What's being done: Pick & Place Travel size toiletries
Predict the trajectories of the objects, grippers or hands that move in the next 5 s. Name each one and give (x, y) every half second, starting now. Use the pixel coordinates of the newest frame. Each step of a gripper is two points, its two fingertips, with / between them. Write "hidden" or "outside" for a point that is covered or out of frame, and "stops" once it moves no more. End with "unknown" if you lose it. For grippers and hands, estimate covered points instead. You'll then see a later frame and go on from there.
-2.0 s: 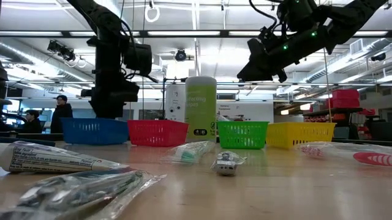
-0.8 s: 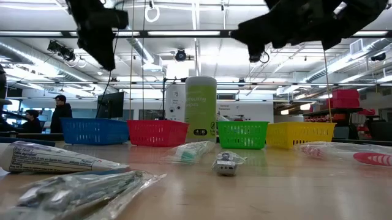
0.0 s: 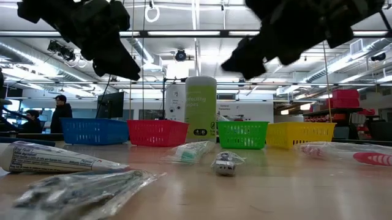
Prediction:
small plastic-wrapped metal nail clipper: (227, 163) (223, 161) (220, 159) (207, 121) (181, 62) (168, 44) (168, 48) (162, 59) (154, 76) (159, 93) (160, 119)
robot's left gripper: (138, 79)/(139, 72) (139, 82)/(138, 76) (138, 82)/(138, 75) (140, 80)/(140, 72) (150, 67)/(149, 60) (162, 49)/(161, 39) (163, 46)/(162, 37) (162, 41)/(161, 38) (151, 70)/(152, 69) (157, 90)/(160, 89) (153, 120)/(158, 121)
robot's right gripper: (238, 58)/(223, 70) (236, 145)/(213, 145) (238, 174)/(223, 170) (234, 135)/(229, 136) (170, 44)/(171, 45) (167, 44)/(169, 47) (168, 47)/(169, 50) (167, 45)/(168, 49) (173, 62)/(178, 68) (178, 74)/(184, 77) (182, 80)/(186, 83)

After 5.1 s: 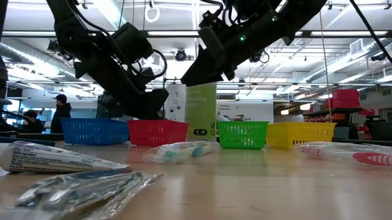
plastic-wrapped teal toothbrush: (183, 152) (183, 152) (183, 152) (183, 151) (187, 145) (195, 116) (222, 93) (236, 106) (233, 114) (231, 123) (231, 123)
robot's left gripper: (153, 120)/(158, 121) (155, 120)/(163, 121) (159, 72)/(166, 70) (149, 74)/(151, 70) (150, 74)/(151, 70) (150, 74)/(151, 70) (150, 74)/(151, 70) (151, 73)/(152, 70) (151, 73)/(152, 70) (151, 73)/(152, 70) (137, 86)/(137, 80)
robot's right gripper: (182, 81)/(186, 83) (178, 76)/(181, 81) (177, 97)/(176, 101) (190, 133)/(185, 132) (201, 163)/(195, 160) (201, 150)/(201, 150) (221, 71)/(221, 71) (231, 105)/(232, 105) (224, 111)/(227, 112) (223, 108)/(232, 111) (209, 86)/(217, 90)

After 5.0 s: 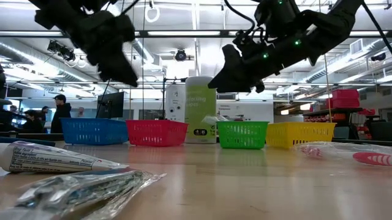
dark blue razor: (20, 141) (20, 141) (20, 141) (26, 142) (32, 143) (32, 143) (32, 143) (42, 135) (83, 97) (123, 59) (156, 29)
robot's left gripper: (137, 86)/(137, 80) (61, 118)/(62, 116) (27, 141)/(33, 139) (26, 149)/(29, 149) (107, 97)/(107, 97) (63, 122)/(59, 118) (31, 149)/(24, 149) (35, 148)/(34, 147) (143, 51)/(143, 49) (155, 41)/(156, 39) (161, 30)/(161, 27)
robot's right gripper: (209, 86)/(217, 90) (210, 88)/(217, 90) (210, 86)/(217, 89) (209, 85)/(216, 88) (201, 73)/(206, 78) (202, 74)/(206, 79) (201, 74)/(207, 79) (202, 74)/(206, 79) (198, 62)/(200, 70) (196, 25)/(196, 37) (171, 5)/(171, 22)

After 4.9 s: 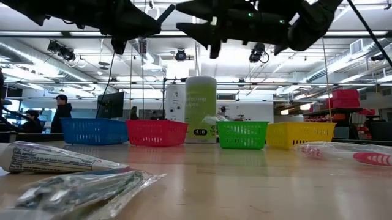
dark blue razor: (155, 29) (158, 31) (161, 33) (163, 35) (163, 38) (164, 38) (164, 38) (165, 42) (166, 45) (171, 52) (190, 69)
robot's left gripper: (161, 30)/(161, 27) (161, 30)/(161, 27) (164, 30)/(164, 28) (171, 30)/(171, 28) (171, 33)/(171, 30) (171, 34)/(171, 31) (171, 34)/(171, 31) (171, 34)/(171, 30) (171, 33)/(171, 29) (169, 40)/(169, 36) (169, 42)/(169, 36)
robot's right gripper: (176, 9)/(177, 25) (163, 1)/(164, 15) (160, 1)/(161, 14) (159, 10)/(160, 18) (160, 16)/(160, 17) (159, 19)/(160, 20) (159, 20)/(160, 20) (159, 20)/(160, 21) (159, 27)/(159, 28) (162, 36)/(162, 36) (177, 52)/(177, 52)

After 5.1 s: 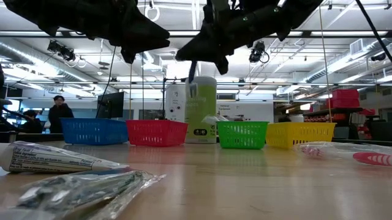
dark blue razor: (194, 72) (220, 72) (273, 71) (280, 79) (281, 80) (290, 105) hidden hidden hidden hidden hidden
robot's right gripper: (179, 55)/(179, 56) (201, 57)/(201, 57) (253, 64)/(253, 64) (260, 72)/(260, 72) (261, 72)/(262, 72) (279, 90)/(280, 90) (281, 118)/(281, 119) (279, 121)/(280, 122) (280, 125)/(281, 125) (280, 130)/(285, 130) (268, 120)/(276, 121)

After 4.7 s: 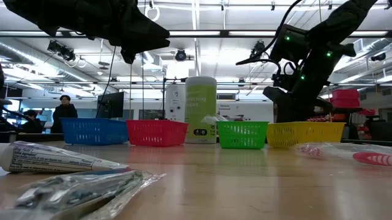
robot's left gripper: (169, 43)/(169, 35) (169, 43)/(169, 35) (169, 43)/(169, 35) (169, 43)/(169, 35) (167, 48)/(167, 40) (166, 51)/(165, 43) (163, 47)/(160, 38) (157, 39)/(152, 29) (151, 37)/(144, 25) (145, 45)/(131, 27) (130, 56)/(107, 35)
robot's right gripper: (278, 130)/(286, 130) (259, 111)/(266, 112) (242, 91)/(249, 95) (241, 60)/(244, 71) (275, 54)/(273, 73) (293, 79)/(290, 93) (289, 92)/(286, 103) (285, 94)/(283, 103) (284, 92)/(282, 103) (284, 92)/(282, 103) (276, 90)/(276, 100)

